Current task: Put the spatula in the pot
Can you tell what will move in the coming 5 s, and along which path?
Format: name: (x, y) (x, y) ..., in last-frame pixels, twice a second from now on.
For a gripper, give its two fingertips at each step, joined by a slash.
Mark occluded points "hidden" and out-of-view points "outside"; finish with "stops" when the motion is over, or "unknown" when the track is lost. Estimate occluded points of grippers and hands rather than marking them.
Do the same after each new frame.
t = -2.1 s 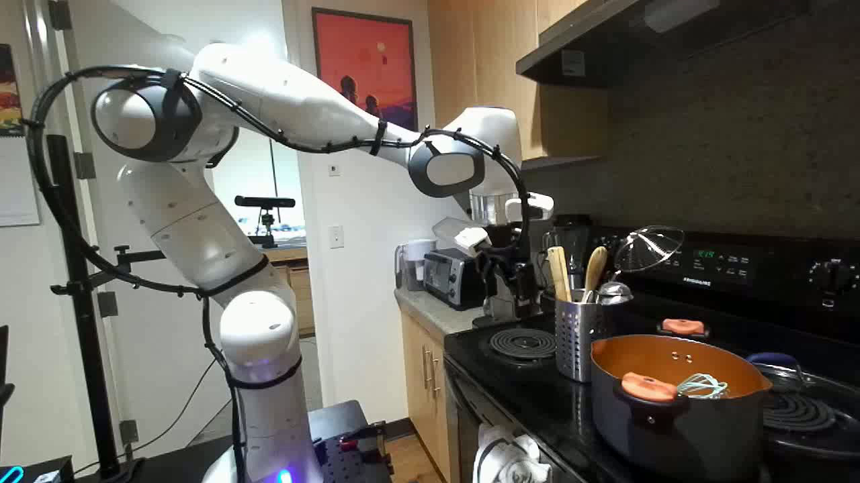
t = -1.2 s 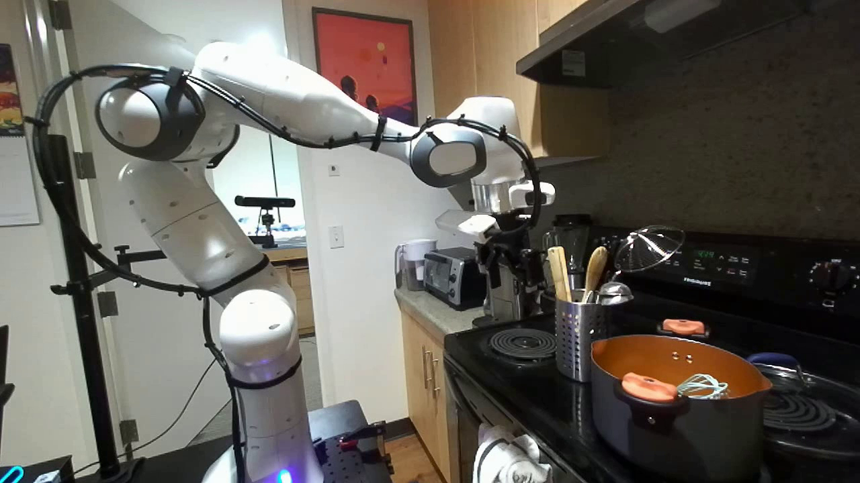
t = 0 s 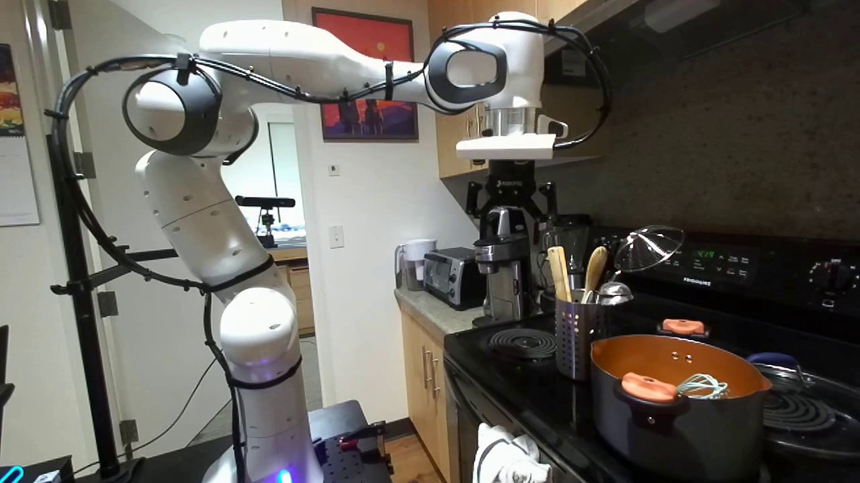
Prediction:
gripper: (536, 242)/(487, 238) (548, 240)/(499, 239) (595, 245)/(544, 250) (600, 240)/(555, 249) (603, 244)/(557, 251) (609, 254)/(564, 260) (613, 260)/(572, 267) (624, 266)/(583, 273) (625, 270)/(584, 276) (621, 276)/(581, 281) (615, 283)/(587, 286)

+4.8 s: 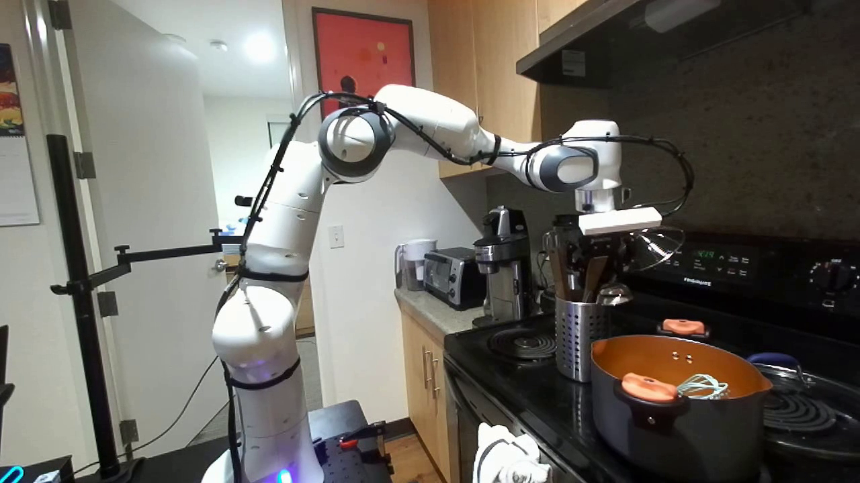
black spatula with silver handle: (599, 317) (599, 317) (602, 307) (605, 296) (604, 277) (601, 252) (599, 218) (612, 204) (607, 241) (601, 278) (605, 301)
gripper: (618, 280)/(583, 284) (609, 286)/(596, 288) (607, 283)/(606, 284) (607, 256)/(605, 257) (600, 227)/(598, 228) (590, 200)/(588, 201) (578, 165)/(576, 165) (587, 147)/(585, 148) (590, 181)/(588, 182) (595, 230)/(593, 231) (602, 242)/(600, 242)

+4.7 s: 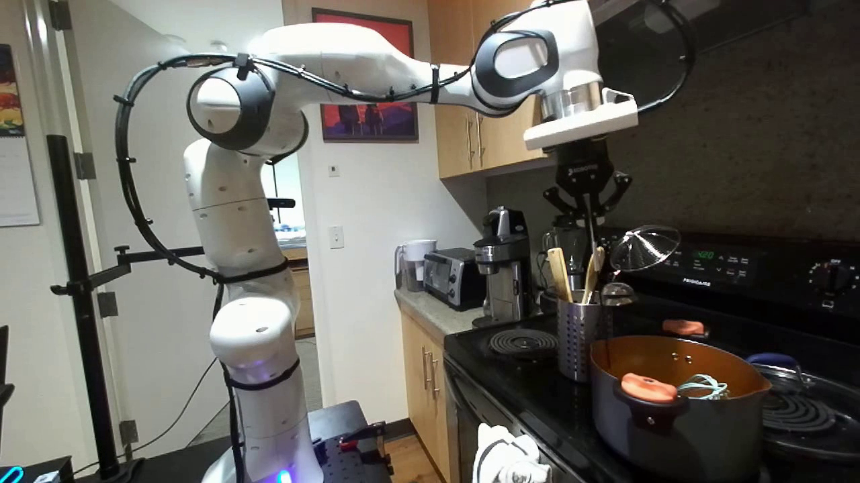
black spatula with silver handle: (599, 290) (608, 307) (618, 325) (626, 341) (627, 344) (629, 343) (635, 347) (651, 354) (661, 368) (676, 385) (676, 388)
gripper: (597, 238)/(595, 238) (607, 246)/(605, 246) (627, 268)/(625, 267) (639, 280)/(637, 279) (637, 293)/(635, 292) (639, 288)/(636, 287) (646, 292)/(644, 291) (672, 302)/(670, 301) (685, 323)/(682, 322) (713, 345)/(710, 344) (737, 353)/(719, 344)

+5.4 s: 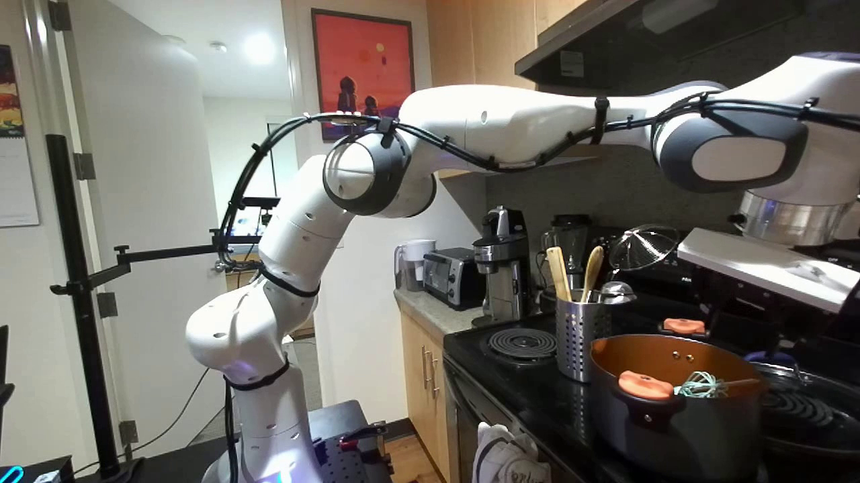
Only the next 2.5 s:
gripper: (770, 353)/(715, 329) (793, 290)/(710, 269) (741, 239)/(667, 230) (688, 230)/(621, 229) (639, 247)/(579, 249) (625, 250)/(567, 253)

